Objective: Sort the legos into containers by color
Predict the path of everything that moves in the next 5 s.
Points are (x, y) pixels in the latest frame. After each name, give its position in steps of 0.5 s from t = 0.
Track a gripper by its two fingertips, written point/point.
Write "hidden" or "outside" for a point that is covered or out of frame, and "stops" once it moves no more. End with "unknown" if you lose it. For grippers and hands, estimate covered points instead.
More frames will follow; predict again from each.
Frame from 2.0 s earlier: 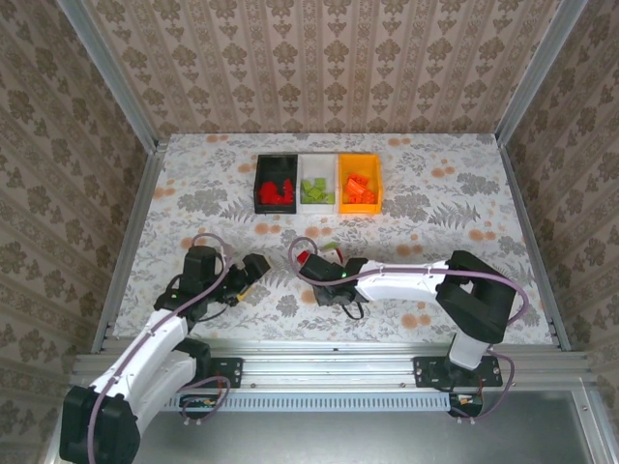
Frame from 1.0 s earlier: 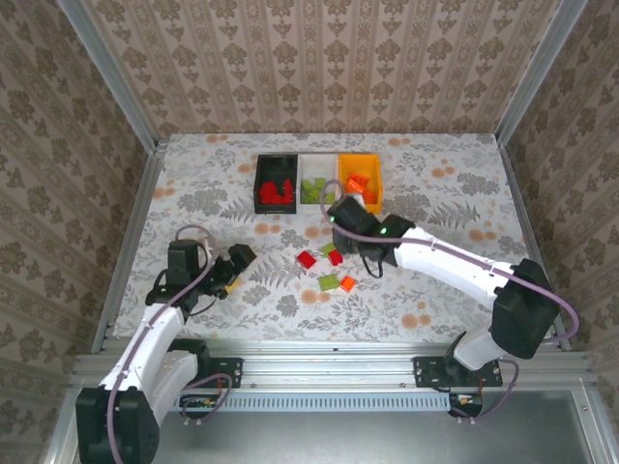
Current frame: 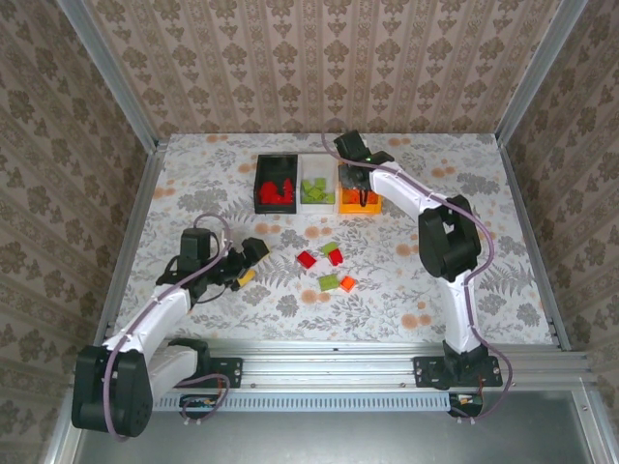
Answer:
orange lego brick: (347, 283) (347, 283) hidden hidden hidden hidden (352, 195) hidden (351, 195) stops
robot's left gripper: (254, 271)/(270, 251) (252, 271)/(269, 252) (247, 290)/(262, 271) (246, 294)/(261, 274) (246, 295)/(261, 275) (246, 288)/(262, 268) (260, 278)/(279, 259) (256, 277)/(276, 259) (241, 291)/(259, 271) stops
robot's right gripper: (352, 178)/(363, 177) (344, 190)/(363, 189) (347, 286)/(368, 278) (344, 295)/(367, 286) (353, 275)/(370, 271) (357, 249)/(368, 248) (351, 183)/(361, 183) (350, 184)/(369, 183) (320, 252)/(343, 246) (328, 260)/(345, 254) (336, 258)/(346, 255)

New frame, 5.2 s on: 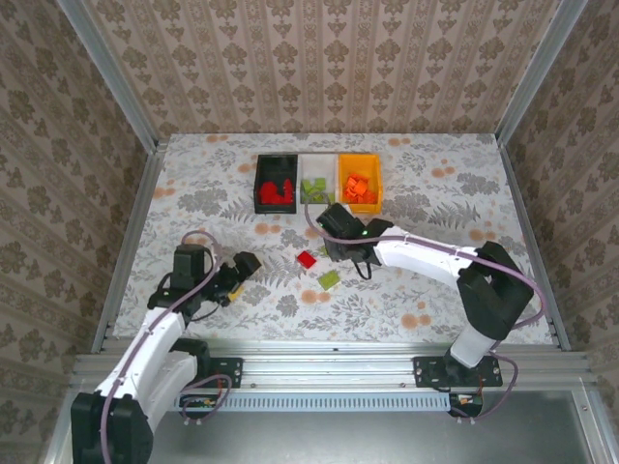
red lego brick: (306, 259) (306, 259) (306, 259) (306, 259) (306, 259) hidden hidden hidden hidden hidden (277, 193)
robot's left gripper: (242, 286)/(260, 265) (235, 280)/(251, 258) (235, 282)/(249, 258) (237, 283)/(251, 259) (237, 282)/(250, 258) (249, 296)/(264, 274) (245, 294)/(259, 273) (244, 297)/(258, 275) (240, 266)/(248, 241) (237, 245)/(246, 224) (261, 290)/(275, 272)
robot's right gripper: (335, 246)/(345, 243) (302, 213)/(312, 210) (277, 193)/(287, 190) (279, 186)/(289, 182) (274, 194)/(291, 187) (294, 256)/(314, 244) (297, 264)/(308, 256) (290, 243)/(299, 237) (267, 188)/(277, 183) (263, 195)/(281, 184) (308, 227)/(335, 214)

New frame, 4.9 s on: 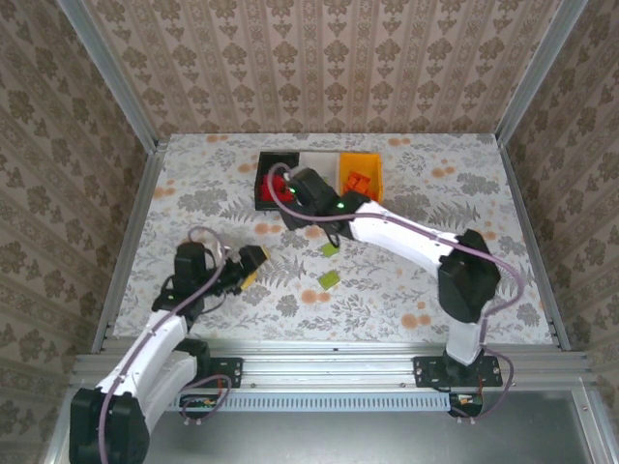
green lego brick: (330, 248) hidden hidden hidden hidden hidden hidden (314, 188) (314, 188) (314, 188) hidden
robot's left gripper: (255, 272)/(268, 255) (262, 292)/(278, 275) (265, 293)/(283, 276) (244, 273)/(257, 251) (245, 264)/(257, 242) (247, 261)/(259, 240) (264, 283)/(279, 266) (268, 279)/(286, 262) (249, 274)/(264, 254) (248, 277)/(263, 257) (249, 280)/(263, 259)
robot's right gripper: (290, 211)/(316, 198) (320, 251)/(344, 239) (325, 249)/(338, 244) (308, 200)/(319, 195) (304, 183)/(316, 179) (303, 186)/(322, 180) (310, 221)/(333, 212) (335, 282)/(358, 269) (319, 306)/(343, 289) (313, 282)/(337, 268) (315, 277)/(326, 271)

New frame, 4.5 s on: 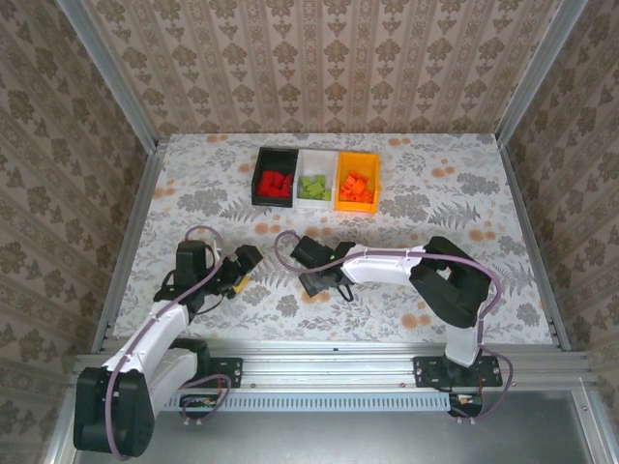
robot's left gripper: (248, 277)/(262, 257) (249, 280)/(263, 259) (249, 279)/(263, 259) (258, 264)/(271, 245) (261, 251)/(273, 233) (227, 230)/(250, 220) (190, 241)/(226, 233) (155, 256)/(189, 241) (169, 231)/(203, 224) (184, 220)/(217, 218) (187, 220)/(219, 219)
robot's right gripper: (313, 281)/(337, 268) (315, 277)/(327, 270) (312, 254)/(323, 249) (307, 171)/(318, 169) (302, 173)/(322, 167) (324, 202)/(361, 186) (411, 224)/(451, 224) (420, 237)/(456, 235) (416, 227)/(451, 223) (411, 224)/(445, 221) (414, 210)/(448, 210)

